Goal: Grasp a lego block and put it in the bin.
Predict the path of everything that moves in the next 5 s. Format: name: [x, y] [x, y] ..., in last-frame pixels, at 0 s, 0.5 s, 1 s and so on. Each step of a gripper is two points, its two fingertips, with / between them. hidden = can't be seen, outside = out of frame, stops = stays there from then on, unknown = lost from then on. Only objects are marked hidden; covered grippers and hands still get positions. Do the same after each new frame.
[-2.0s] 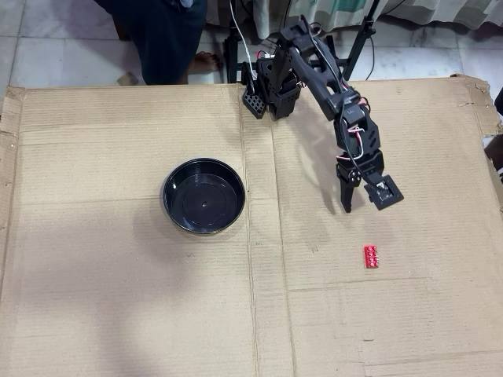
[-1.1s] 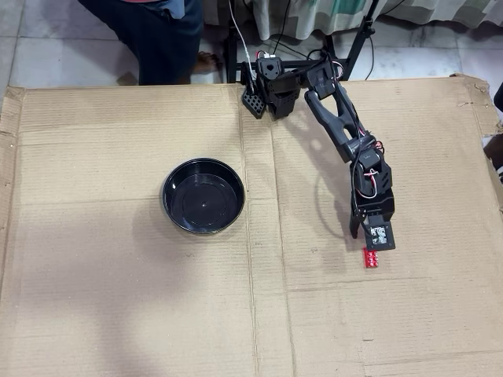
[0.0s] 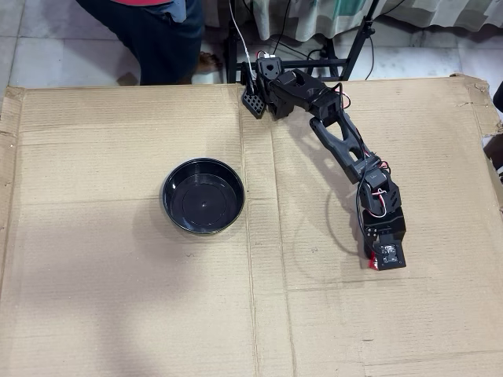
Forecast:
red lego block: [377, 259] [378, 259] [376, 258] [371, 261] [366, 264] [358, 267] [341, 270] [321, 272] [285, 270] [253, 263] [235, 238]
gripper: [396, 256]/[374, 260] [393, 259]/[372, 263] [388, 261]/[378, 262] [390, 263]/[380, 264] [376, 265]/[365, 265] [372, 272]/[361, 272] [358, 276]/[347, 276] [330, 279]/[318, 278] [296, 281]/[285, 278] [256, 273]/[246, 270] [221, 236]/[212, 231]

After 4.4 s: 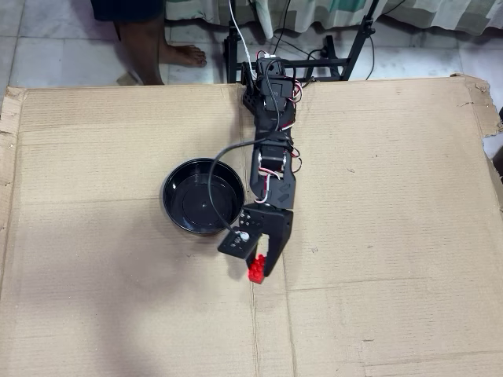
red lego block: [257, 269] [239, 243] [221, 217] [203, 191] [195, 185] [204, 207] stops
gripper: [265, 277]/[254, 274] [225, 242]/[215, 237] [214, 214]/[205, 208] [211, 201]/[202, 195] [200, 193]/[192, 186] [200, 193]/[183, 178] [213, 197]/[193, 183] [256, 206]/[231, 197] [303, 207]/[276, 204] [319, 207]/[293, 207] [319, 208]/[292, 207]

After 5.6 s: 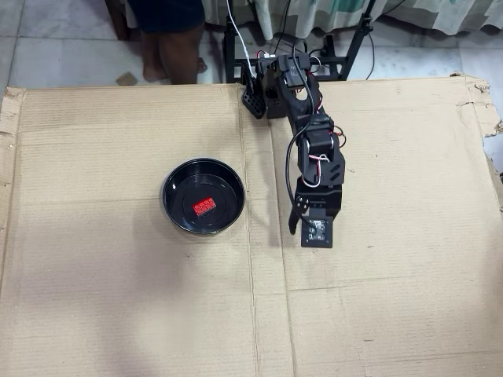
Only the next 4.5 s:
gripper: [322, 237]/[296, 237] [323, 221]/[297, 221] [330, 247]/[304, 247] [326, 239]/[300, 239] [321, 218]/[295, 219] [315, 209]/[291, 211] [307, 193]/[284, 195] [305, 182]/[281, 185] [296, 168]/[274, 170] [292, 160]/[271, 161]

